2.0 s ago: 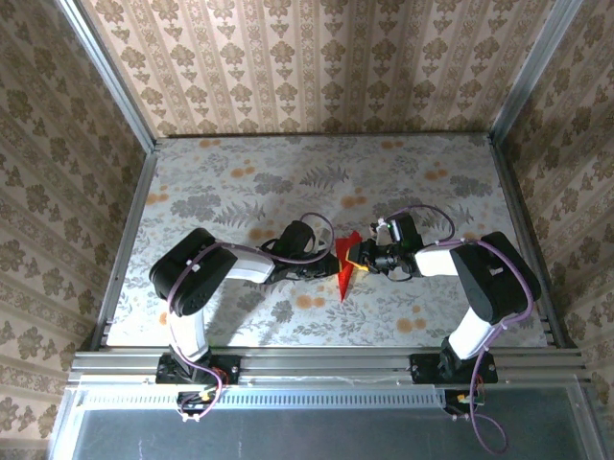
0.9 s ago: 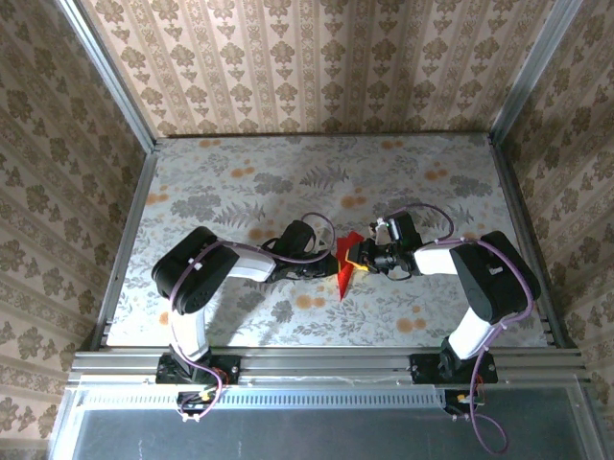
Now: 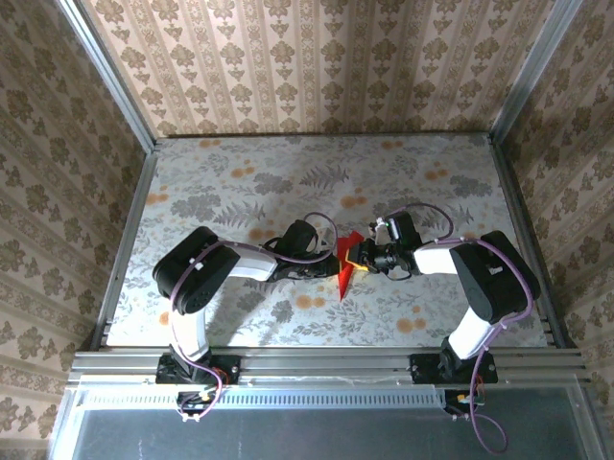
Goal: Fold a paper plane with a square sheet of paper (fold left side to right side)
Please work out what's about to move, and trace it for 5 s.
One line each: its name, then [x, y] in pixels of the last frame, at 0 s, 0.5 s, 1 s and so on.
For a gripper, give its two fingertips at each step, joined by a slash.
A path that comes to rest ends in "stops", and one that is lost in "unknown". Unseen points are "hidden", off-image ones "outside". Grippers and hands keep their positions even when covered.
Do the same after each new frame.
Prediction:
robot's left gripper: [341, 269]/[341, 269] [341, 269]/[341, 269] [341, 270]/[341, 270] [341, 270]/[341, 270] [341, 270]/[341, 270] [341, 270]/[341, 270] [341, 270]/[342, 270] [337, 268]/[339, 268] [342, 264]/[342, 264] [351, 278]/[351, 278] [345, 279]/[345, 279]

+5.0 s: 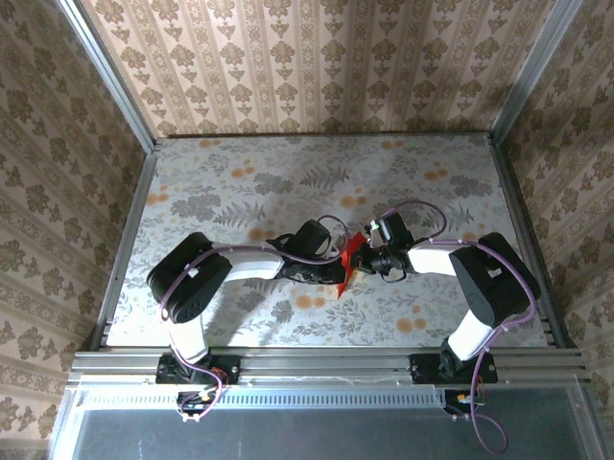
robot's right gripper: [352, 265]/[352, 265] [352, 265]/[352, 265] [352, 261]/[352, 261] [348, 272]/[349, 272] [350, 271]/[350, 271] [352, 267]/[352, 267] [355, 260]/[355, 260] [360, 252]/[361, 253] [365, 240]/[366, 241] [370, 234]/[370, 234] [365, 230]/[365, 230]

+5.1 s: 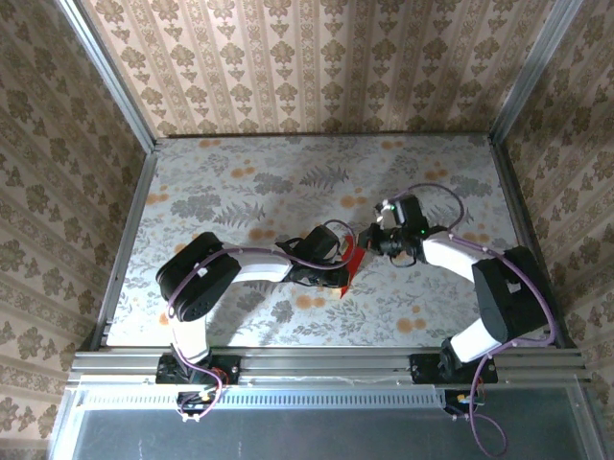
robot's left gripper: [345, 282]/[345, 282] [344, 281]/[344, 281] [345, 273]/[345, 273] [347, 286]/[347, 286] [347, 289]/[347, 289] [344, 293]/[344, 293] [343, 296]/[343, 296] [342, 300]/[342, 300] [343, 285]/[343, 285] stops
robot's right gripper: [359, 242]/[359, 242] [352, 267]/[353, 267] stops

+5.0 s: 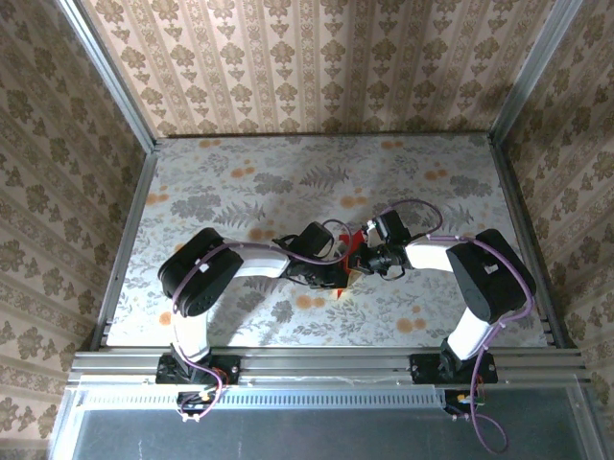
robot's left gripper: [347, 287]/[347, 287] [347, 289]/[347, 289] [343, 294]/[344, 294] [341, 298]/[342, 298] [337, 303]/[337, 303] [346, 287]/[346, 287] [341, 294]/[341, 294] stops
robot's right gripper: [350, 266]/[350, 267] [349, 266]/[350, 267] [349, 268]/[349, 268] [349, 268]/[349, 268] [348, 267]/[349, 268] [349, 267]/[350, 268] [349, 263]/[349, 263] [342, 277]/[343, 277] [342, 279]/[342, 279] [349, 264]/[350, 264] [357, 258]/[357, 258]

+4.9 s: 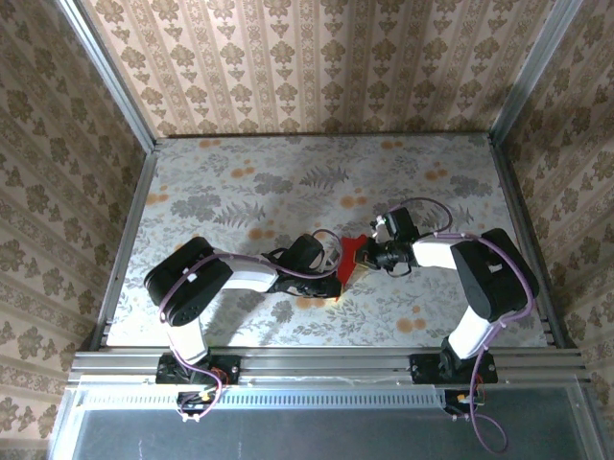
robot's left gripper: [340, 294]/[340, 294] [340, 294]/[340, 294] [340, 294]/[340, 294] [340, 293]/[340, 293] [341, 290]/[341, 290] [334, 273]/[343, 273] [297, 244]/[317, 246] [241, 213]/[272, 212] [243, 192]/[271, 191] [240, 193]/[267, 191] [240, 193]/[266, 191]
robot's right gripper: [356, 259]/[357, 259] [362, 246]/[362, 246] [364, 241]/[364, 242] [377, 221]/[377, 221] [389, 249]/[395, 251] [394, 260]/[409, 265] [394, 262]/[414, 269] [384, 264]/[406, 270] [354, 249]/[376, 252] [337, 247]/[359, 245] [341, 253]/[357, 251]

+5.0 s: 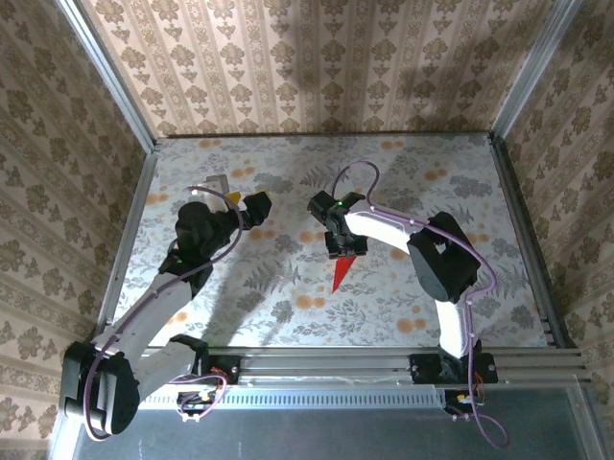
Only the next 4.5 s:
red folded paper: [346, 252] [347, 255] [343, 251] [349, 255] [355, 260] stops
robot's right gripper: [341, 253]/[356, 251] [355, 252]/[355, 252] [355, 251]/[355, 251] [353, 258]/[354, 259] [361, 261]/[362, 261] [363, 260]/[369, 261] [364, 251]/[377, 253] [355, 260]/[367, 263] [352, 267]/[365, 270] [352, 266]/[363, 269]

